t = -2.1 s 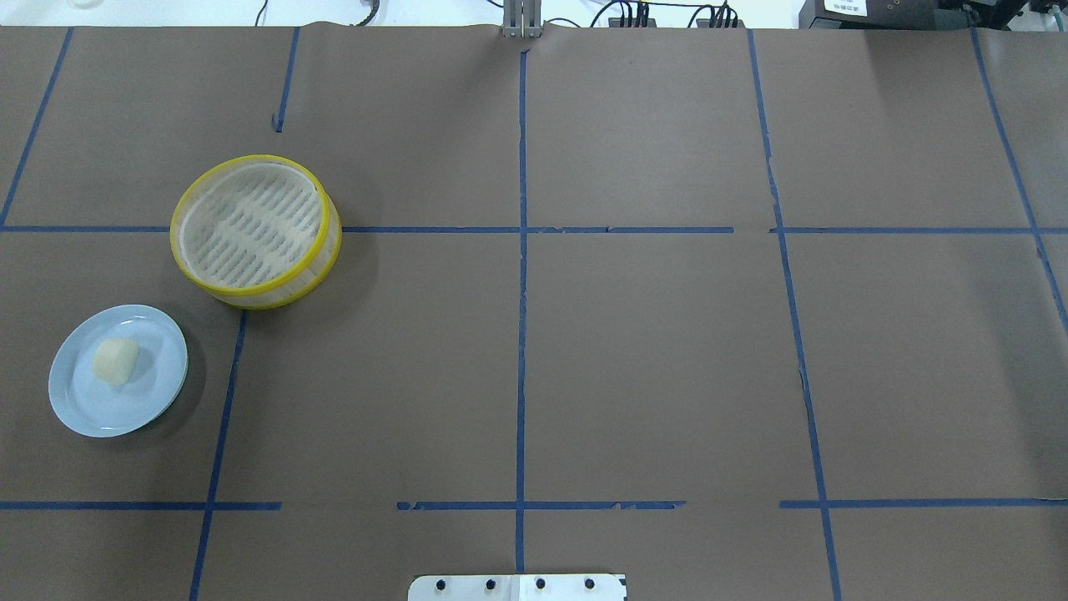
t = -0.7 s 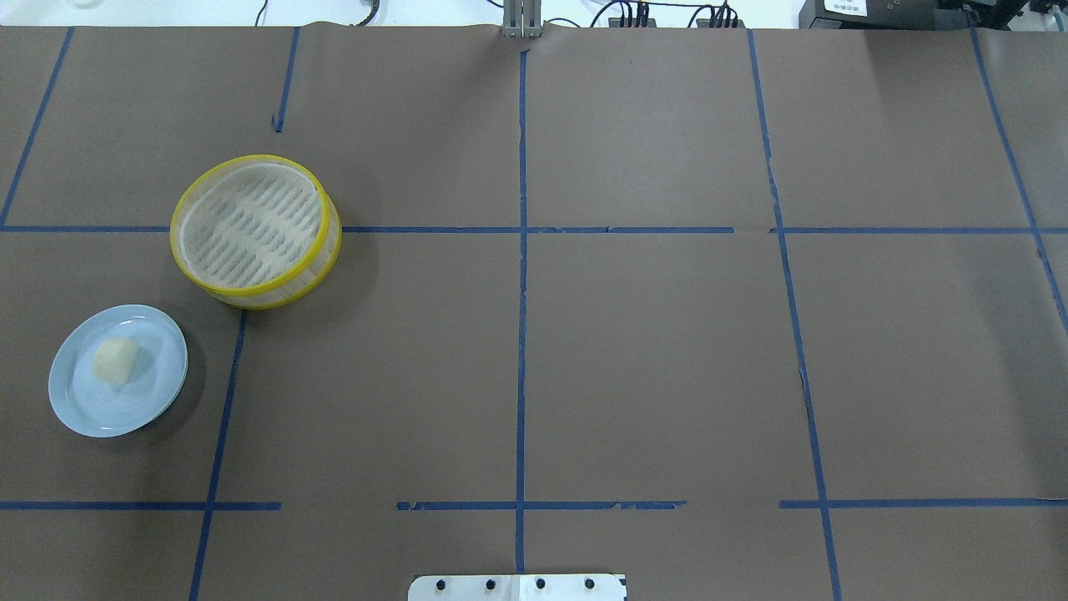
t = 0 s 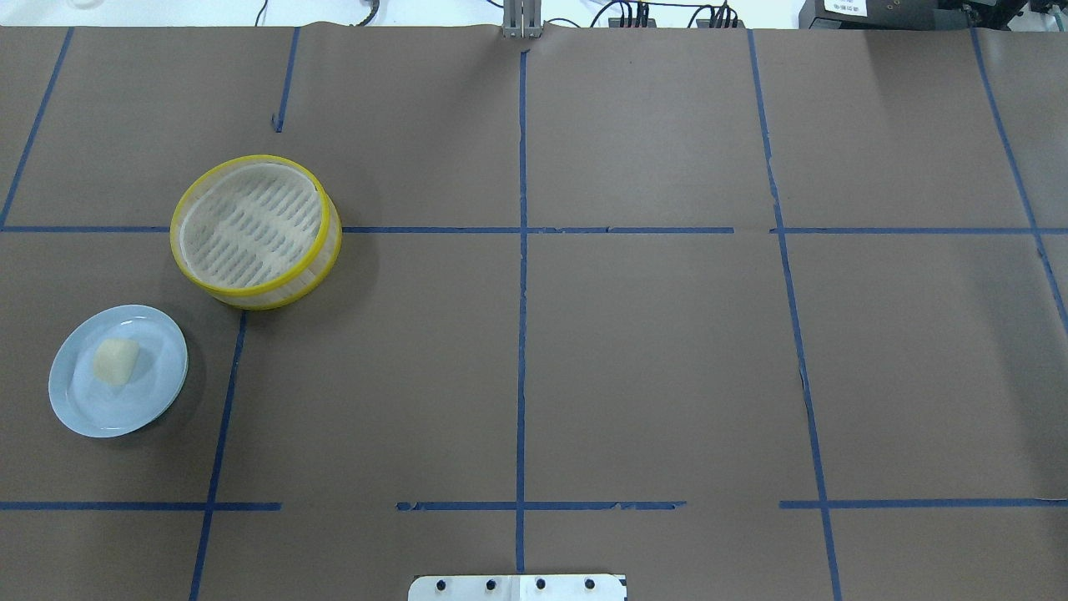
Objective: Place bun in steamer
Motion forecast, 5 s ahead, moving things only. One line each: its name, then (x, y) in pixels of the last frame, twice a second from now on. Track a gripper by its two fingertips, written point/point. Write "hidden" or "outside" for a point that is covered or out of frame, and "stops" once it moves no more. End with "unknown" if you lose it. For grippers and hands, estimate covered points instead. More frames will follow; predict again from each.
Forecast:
white bun: (115, 361) (115, 361) (115, 361) (115, 361) (117, 361) (120, 362) (140, 315) (174, 260) (213, 231) (237, 226) (252, 229)
robot's left gripper: outside (43, 301)/(98, 301) (75, 336)/(135, 336) (85, 349)/(145, 349) (93, 358)/(146, 358) (112, 358)/(138, 358) (130, 330)/(150, 331) (181, 246)/(200, 245) (220, 222)/(239, 221) (235, 227)/(254, 226) (243, 230)/(263, 228)

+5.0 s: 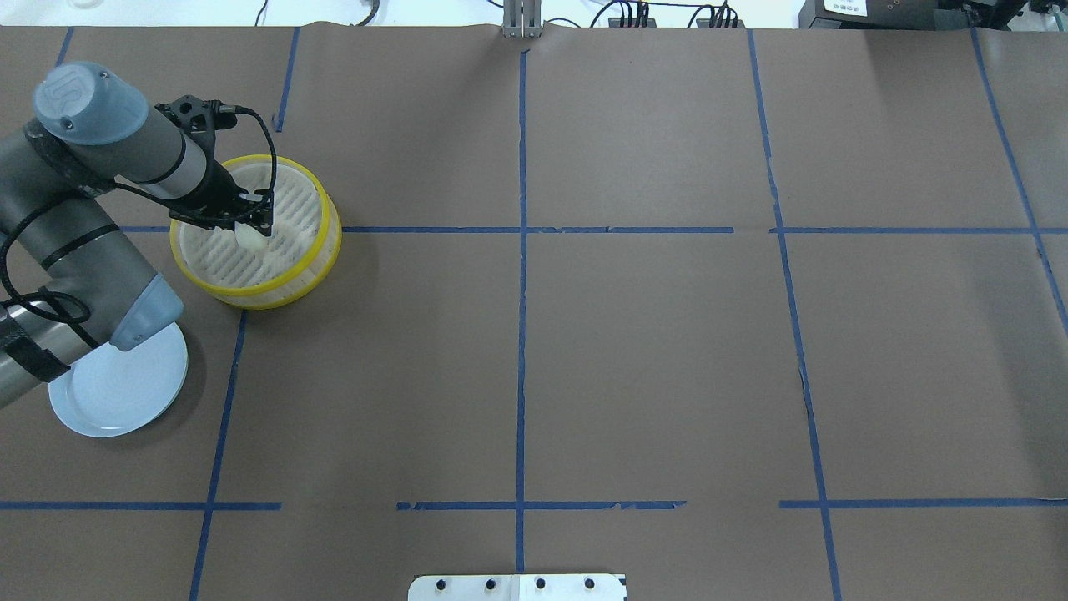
robot's left gripper: (243, 230)/(263, 228) (247, 239)/(268, 238) (243, 240)/(271, 239) (215, 216)/(266, 213) (34, 147)/(99, 151) outside outside outside stops

